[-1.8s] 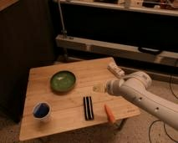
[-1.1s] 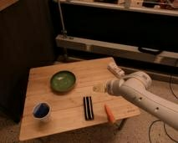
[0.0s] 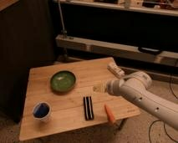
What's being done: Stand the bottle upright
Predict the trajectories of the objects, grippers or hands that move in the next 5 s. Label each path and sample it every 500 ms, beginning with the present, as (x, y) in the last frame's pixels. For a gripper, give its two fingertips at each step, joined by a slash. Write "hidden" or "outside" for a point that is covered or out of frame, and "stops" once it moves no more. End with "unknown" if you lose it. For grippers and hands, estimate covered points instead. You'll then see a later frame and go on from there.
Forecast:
robot's right gripper: (114, 88)/(94, 89) (116, 86)/(97, 88) (128, 74)/(110, 78) (129, 72)/(112, 76) (131, 65)/(115, 70) (129, 60)/(115, 66) (128, 63)/(115, 70) (126, 68)/(114, 74) (126, 69)/(113, 76) (130, 72)/(118, 78) (131, 74)/(118, 80)

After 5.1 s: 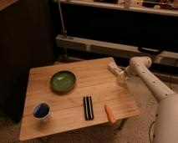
clear plastic bottle: (117, 71) (117, 71) (117, 71) (117, 71) (117, 70) (117, 70) (116, 70) (116, 69) (115, 68) (113, 65) (111, 63)
robot's right gripper: (130, 75)/(118, 81) (130, 75)/(117, 81) (127, 76)/(119, 80) (128, 75)/(120, 79) (127, 75)/(119, 79) (126, 76)/(119, 80) (124, 77)/(120, 79) (125, 75)/(120, 77) (124, 70)/(119, 73) (122, 68)/(121, 69) (123, 62)/(122, 64)

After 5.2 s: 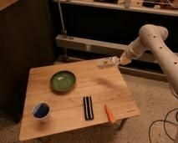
clear plastic bottle: (110, 62) (109, 68) (109, 73) (109, 76) (110, 77) (110, 78) (110, 80) (111, 82) (113, 83) (115, 83) (116, 83)
robot's right gripper: (122, 62)/(122, 63) (119, 66)/(119, 67) (118, 70)/(118, 71) (119, 71)/(119, 73) (119, 70)/(119, 72) (117, 71)/(118, 72) (118, 73)/(119, 74) (118, 74)/(119, 76) (120, 74)/(120, 76) (121, 74)/(122, 76) (122, 74)/(124, 78)

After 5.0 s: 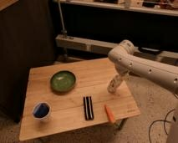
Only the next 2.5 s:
robot's right gripper: (122, 74)/(124, 78) (119, 69)/(127, 82) (119, 68)/(128, 83) (118, 67)/(126, 82) (123, 64)/(125, 77) (128, 57)/(129, 70)

